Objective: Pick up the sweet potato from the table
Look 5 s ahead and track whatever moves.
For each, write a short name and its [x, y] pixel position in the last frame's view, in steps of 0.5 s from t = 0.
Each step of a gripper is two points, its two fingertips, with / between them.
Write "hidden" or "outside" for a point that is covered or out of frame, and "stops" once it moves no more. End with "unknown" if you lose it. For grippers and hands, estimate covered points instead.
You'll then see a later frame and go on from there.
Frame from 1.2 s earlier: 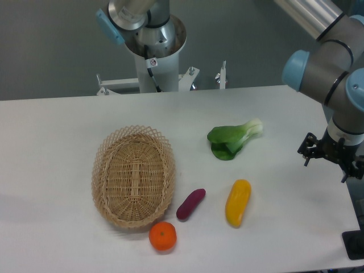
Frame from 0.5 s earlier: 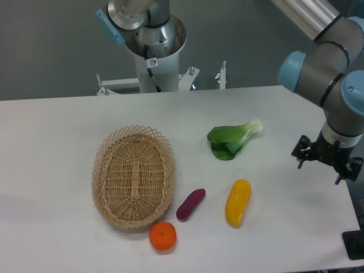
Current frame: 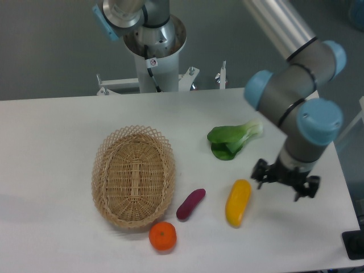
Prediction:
purple sweet potato: [191, 205] [191, 205] [191, 205] [191, 205] [191, 205] [193, 206] [199, 210] [225, 210] [275, 203] [304, 195] [320, 188]
gripper: [297, 197]/[262, 187] [256, 208]/[225, 194] [229, 200]/[205, 180] [212, 204]/[189, 184] [204, 207]/[183, 188] [196, 204]/[189, 198] [202, 208]/[199, 205] [224, 206]/[220, 203] [280, 201]/[275, 199] [323, 187]/[318, 185] [331, 183]/[325, 180]

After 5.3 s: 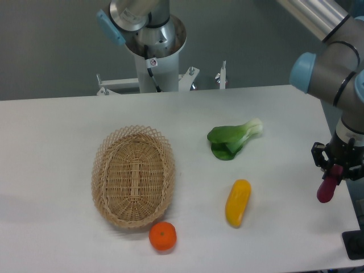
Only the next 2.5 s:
purple sweet potato: [330, 183] [330, 183] [331, 182] [333, 180] [335, 178] [336, 177]
gripper: [336, 181]/[330, 178] [336, 180]/[330, 178] [336, 180]/[330, 178] [339, 177]/[333, 175] [339, 177]/[333, 175] [341, 175]/[335, 172]

